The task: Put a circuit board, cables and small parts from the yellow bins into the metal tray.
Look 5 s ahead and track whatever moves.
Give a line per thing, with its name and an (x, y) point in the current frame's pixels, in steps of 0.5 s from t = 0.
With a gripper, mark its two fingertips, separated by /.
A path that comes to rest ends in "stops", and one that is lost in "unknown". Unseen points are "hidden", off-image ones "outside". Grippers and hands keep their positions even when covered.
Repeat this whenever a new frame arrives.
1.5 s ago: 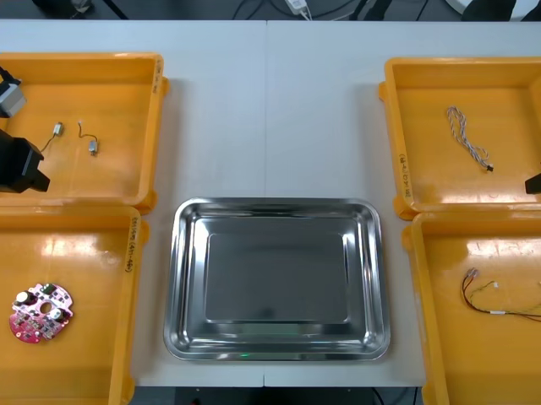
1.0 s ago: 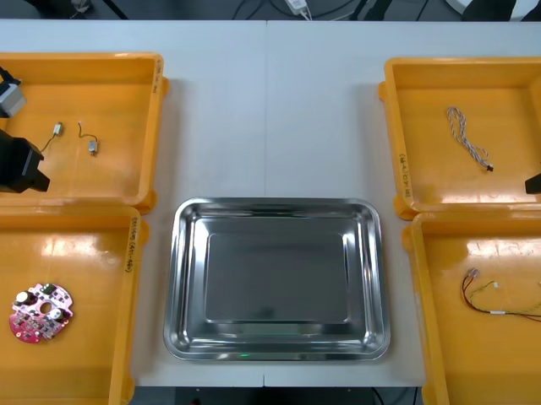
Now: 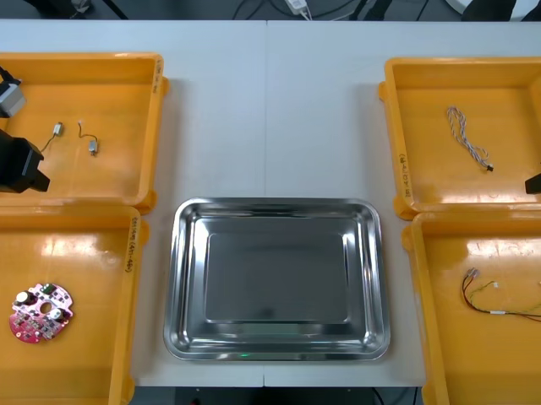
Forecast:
left gripper: (47, 186)/(41, 160) (47, 186)/(41, 160) (47, 186)/(41, 160) (47, 186)/(41, 160) (47, 186)/(41, 160) (47, 186)/(41, 160) (50, 190)/(43, 165) (55, 207)/(49, 181) (45, 212)/(38, 186) (57, 232)/(45, 212) (60, 257)/(44, 242)
right gripper: (527, 188)/(539, 165) (527, 188)/(539, 165) (527, 188)/(539, 165) (527, 188)/(539, 165) (527, 188)/(539, 165) (527, 188)/(539, 165) (524, 189)/(539, 166) (515, 196)/(532, 171) (513, 210)/(529, 188) (515, 241)/(528, 215) (518, 274)/(526, 245)

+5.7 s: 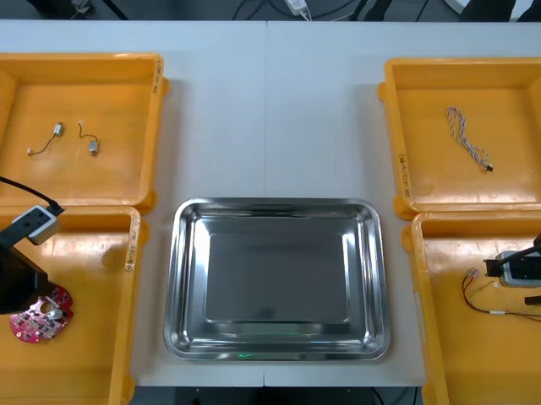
round red circuit board: (41, 313) (41, 313) (41, 313) (41, 314) (41, 317) (37, 322) (27, 318) (17, 295) (26, 273) (62, 250) (109, 239)
red, black and yellow wire harness: (505, 302) (505, 302) (505, 302) (505, 302) (505, 302) (505, 302) (506, 301) (509, 300) (528, 272) (533, 234) (517, 213)
left gripper: (51, 291)/(32, 278) (62, 297)/(41, 287) (63, 299)/(42, 288) (63, 302)/(43, 291) (60, 304)/(44, 295) (52, 306)/(43, 300) (43, 298)/(36, 293) (35, 274)/(28, 269) (46, 251)/(39, 246) (80, 228)/(73, 223) (126, 217)/(119, 212)
right gripper: (526, 302)/(526, 273) (510, 309)/(508, 281) (506, 325)/(504, 295) (501, 327)/(499, 299) (496, 325)/(495, 302) (495, 319)/(494, 307) (497, 314)/(497, 309) (502, 311)/(502, 306) (527, 280)/(527, 275) (534, 240)/(535, 235) (515, 218)/(516, 213)

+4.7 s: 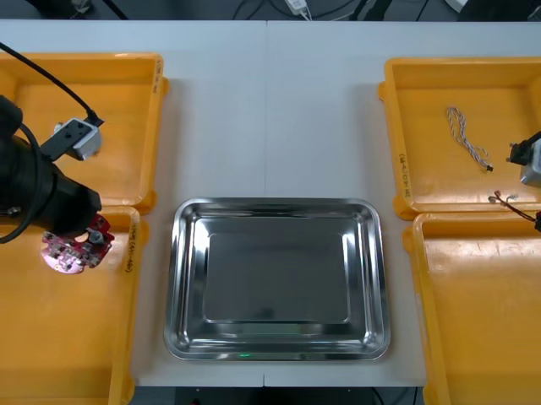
round red circuit board: (77, 241) (131, 237) (174, 246) (195, 265) (209, 291) (225, 300) (230, 302) stops
red, black and yellow wire harness: (534, 219) (506, 210) (396, 219) (365, 254) hidden hidden hidden hidden (331, 309) stops
left gripper: (94, 219)/(87, 214) (147, 215)/(140, 211) (188, 224)/(182, 220) (208, 244)/(201, 240) (223, 270)/(216, 265) (238, 280)/(231, 276) (242, 283)/(235, 279) (247, 288)/(231, 278) (251, 290)/(226, 274) (242, 289)/(222, 270) (228, 287)/(216, 263)
right gripper: (536, 224)/(538, 219) (501, 213)/(502, 208) (388, 222)/(388, 217) (357, 258)/(357, 253) (337, 285)/(337, 279) (327, 302)/(327, 297) (324, 315)/(324, 310) (321, 318)/(321, 313) (320, 322)/(320, 316) (321, 326)/(321, 315) (323, 327)/(323, 308)

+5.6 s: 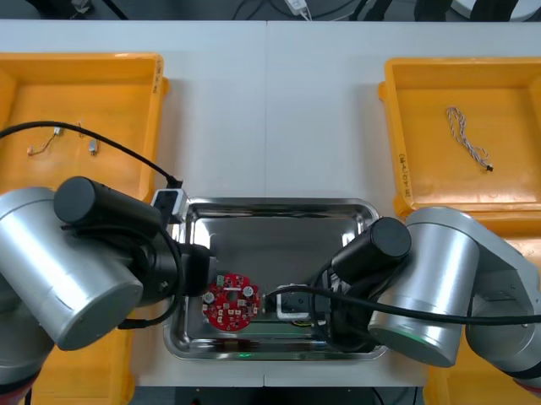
left gripper: (211, 285)/(209, 256) (173, 251)/(177, 225) (143, 219)/(147, 194) (114, 186)/(118, 161) (93, 160)/(93, 135) (74, 143)/(69, 118) (52, 140)/(49, 115) (43, 123)/(40, 100) (68, 130)/(64, 111) (74, 133)/(66, 116) (74, 131)/(63, 117)
right gripper: (325, 327)/(325, 300) (344, 273)/(346, 245) (390, 213)/(400, 187) (442, 152)/(463, 129) (482, 122)/(502, 96) (498, 106)/(516, 78) (513, 111)/(527, 83) (518, 124)/(533, 98) (495, 142)/(505, 118) (474, 143)/(484, 122) (469, 143)/(479, 123)

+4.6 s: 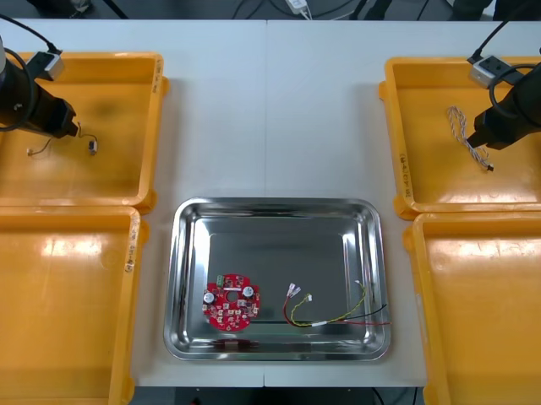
twisted blue and white cable: (467, 139) (467, 139) (467, 139) (467, 139) (468, 139) (469, 139) (470, 139) (489, 115) (495, 94) (442, 99) (363, 158)
small silver part with wire lead: (48, 139) (48, 139) (48, 139) (48, 139) (47, 140) (46, 140) (45, 140) (49, 126) (58, 119) (90, 144) (153, 180)
left gripper: (75, 134)/(66, 117) (74, 131)/(62, 116) (74, 128)/(60, 117) (74, 133)/(57, 123) (70, 133)/(56, 125) (66, 133)/(56, 127) (62, 133)/(55, 128) (70, 118)/(63, 113) (82, 110)/(75, 105) (116, 135)/(110, 130) (179, 169)/(172, 164)
right gripper: (470, 143)/(479, 122) (469, 143)/(478, 123) (454, 154)/(467, 134) (454, 153)/(467, 135) (458, 149)/(469, 136) (462, 146)/(470, 137) (467, 143)/(471, 138) (485, 118)/(490, 113) (492, 97)/(497, 92) (444, 103)/(447, 98) (369, 161)/(371, 156)

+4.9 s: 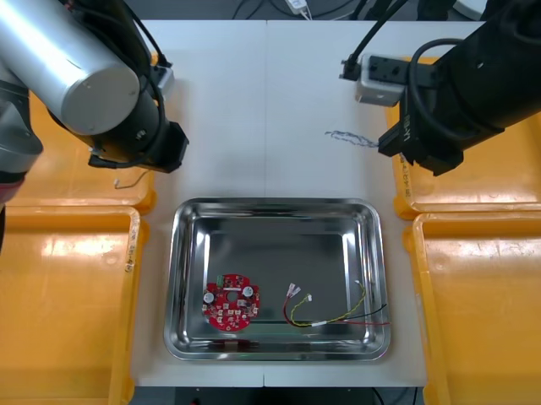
twisted blue and white cable: (372, 146) (336, 196) (324, 220) (326, 230) (324, 233) stops
small silver part with wire lead: (143, 170) (180, 212) (194, 236) (198, 249) (200, 253) stops
left gripper: (169, 160)/(162, 155) (204, 198)/(197, 195) (215, 223)/(208, 220) (218, 235)/(210, 232) (220, 239)/(209, 236) (214, 233)/(205, 223) (203, 220)/(200, 200) (188, 203)/(189, 175) (154, 173)/(156, 145) (124, 153)/(126, 126) (99, 149)/(101, 124)
right gripper: (379, 149)/(380, 143) (340, 199)/(341, 194) (325, 224)/(325, 219) (324, 236)/(325, 231) (322, 240)/(323, 233) (322, 245)/(323, 233) (324, 251)/(325, 231) (330, 252)/(332, 225) (352, 233)/(358, 210) (380, 210)/(388, 187) (418, 179)/(424, 154)

